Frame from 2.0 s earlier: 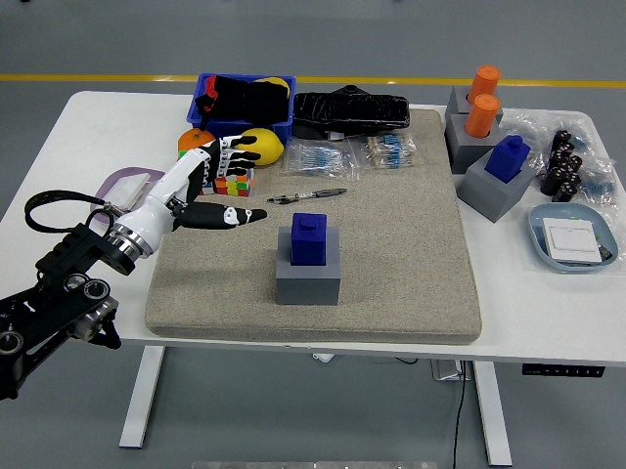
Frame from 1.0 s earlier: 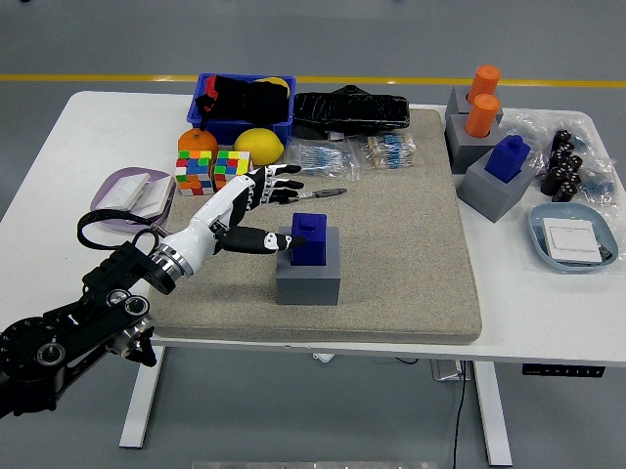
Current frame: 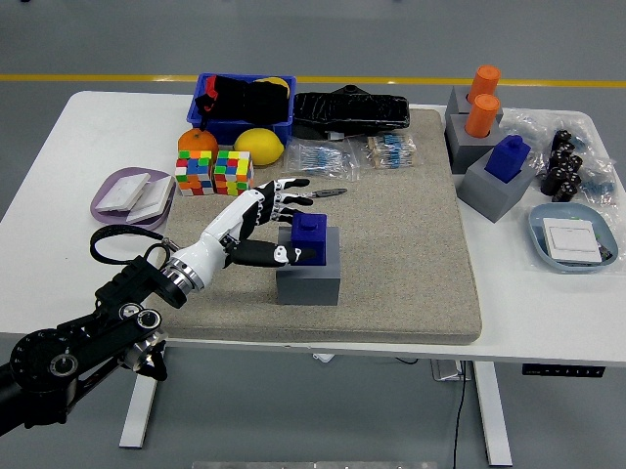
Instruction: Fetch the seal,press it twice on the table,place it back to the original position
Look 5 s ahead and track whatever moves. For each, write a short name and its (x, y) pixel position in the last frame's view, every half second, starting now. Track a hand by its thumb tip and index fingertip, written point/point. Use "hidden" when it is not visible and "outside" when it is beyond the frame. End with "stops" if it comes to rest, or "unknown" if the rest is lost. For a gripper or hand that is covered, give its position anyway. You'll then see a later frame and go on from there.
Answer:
blue square seal: (308, 239) (308, 240) (308, 243) (307, 240) (309, 235) (285, 203) (234, 194) (216, 214) (216, 233) (215, 243) (213, 249)
black and white robot hand: (315, 254)/(308, 182) (318, 257)/(312, 187) (320, 258)/(314, 191) (320, 252)/(313, 191) (322, 240)/(314, 185) (299, 208)/(288, 151) (247, 197)/(232, 145) (228, 215)/(210, 169) (228, 233)/(211, 190) (226, 243)/(211, 201) (225, 251)/(209, 209)

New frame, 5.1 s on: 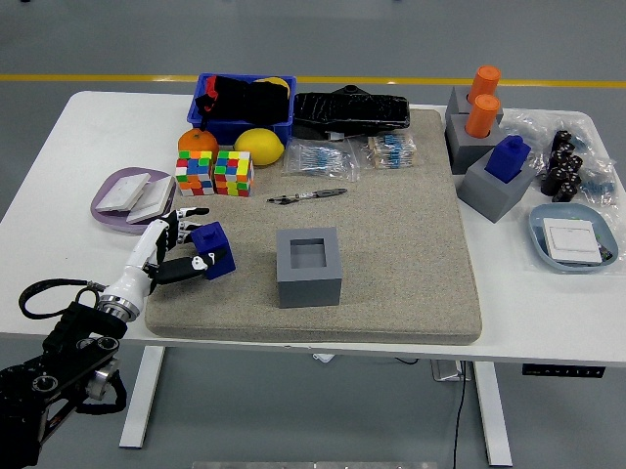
blue square seal: (212, 250) (233, 213) (278, 196) (305, 225) (307, 232) (308, 234) (309, 237) stops
black and white robot hand: (225, 252)/(208, 211) (246, 216)/(229, 169) (290, 204)/(279, 146) (318, 234)/(312, 176) (320, 239)/(315, 183) (320, 241)/(316, 185) (323, 244)/(318, 189) (323, 248)/(320, 193) stops

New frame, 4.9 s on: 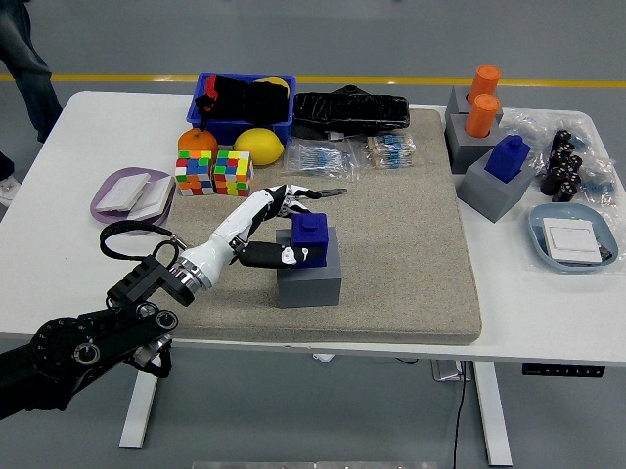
black and white robot hand: (322, 251)/(320, 195) (319, 251)/(314, 177) (319, 232)/(304, 150) (258, 196)/(230, 123) (156, 163)/(120, 99) (48, 132)/(5, 82) outside outside outside outside outside

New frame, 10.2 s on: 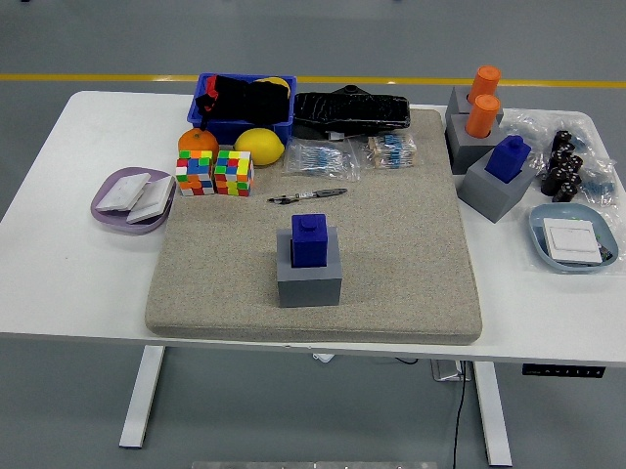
black and white robot hand: outside outside (2, 100)/(0, 56) (1, 98)/(0, 53) (0, 96)/(0, 51) (0, 97)/(0, 52) (1, 100)/(0, 55) (2, 102)/(0, 57) (18, 106)/(0, 60) (24, 111)/(0, 64) (21, 103)/(0, 57)

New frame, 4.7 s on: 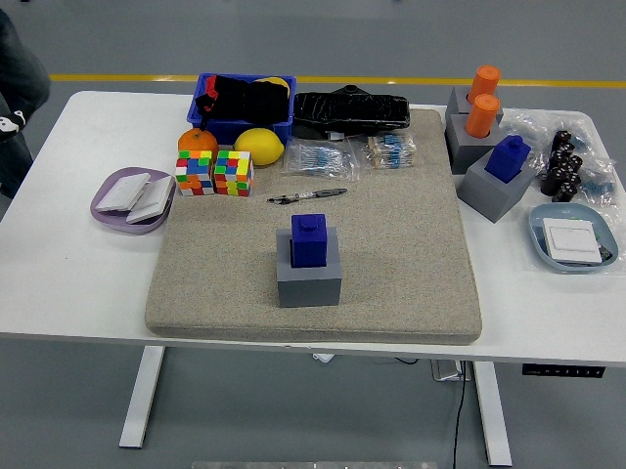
black and white robot hand: (22, 113)/(0, 65) (21, 97)/(0, 52) (12, 93)/(0, 49) (7, 89)/(0, 45) (6, 88)/(0, 43) (7, 91)/(0, 45) (9, 95)/(0, 48) (68, 118)/(44, 69) (178, 180)/(161, 123) (254, 230)/(246, 162) (287, 243)/(279, 172)

